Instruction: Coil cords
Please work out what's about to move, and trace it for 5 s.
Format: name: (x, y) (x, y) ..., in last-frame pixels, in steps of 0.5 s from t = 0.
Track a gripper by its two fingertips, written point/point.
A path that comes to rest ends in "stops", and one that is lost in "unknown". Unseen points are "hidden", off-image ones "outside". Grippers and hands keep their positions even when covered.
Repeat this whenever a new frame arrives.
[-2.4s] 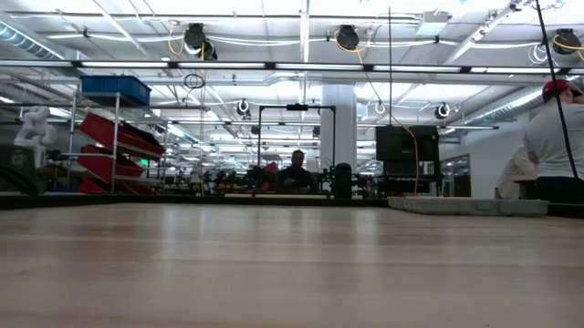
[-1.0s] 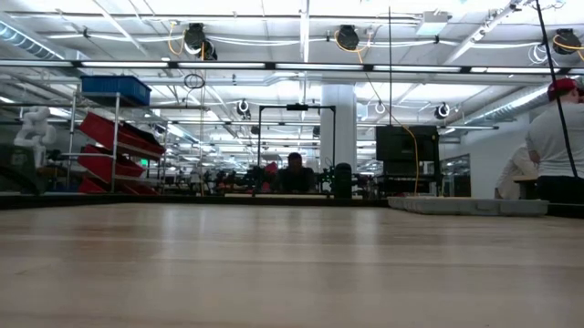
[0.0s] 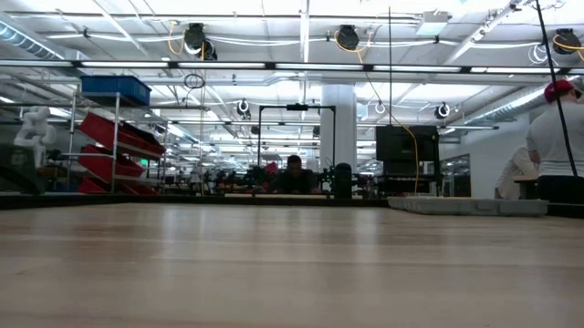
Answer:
black spool of white cord: hidden hidden hidden hidden hidden (285, 118) (293, 152) (283, 178) (268, 203) (262, 213) (262, 213)
right gripper: outside outside outside outside outside (301, 97)/(293, 110) (306, 131)/(297, 145) (294, 157)/(288, 168) (291, 181)/(281, 182) outside outside

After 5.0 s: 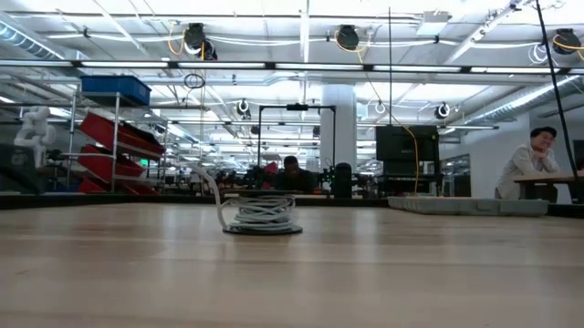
left gripper: outside outside outside outside (184, 12)/(107, 42) (170, 48)/(104, 79) (162, 72)/(110, 104) (160, 90)/(122, 118) (162, 83)/(135, 115) (149, 80)/(124, 116) (142, 71)/(117, 111)
right gripper: outside outside outside outside (541, 46)/(563, 84) (485, 63)/(500, 99) (463, 73)/(477, 109) (455, 116)/(479, 140) (462, 121)/(485, 147) (469, 92)/(488, 130) (469, 81)/(489, 122)

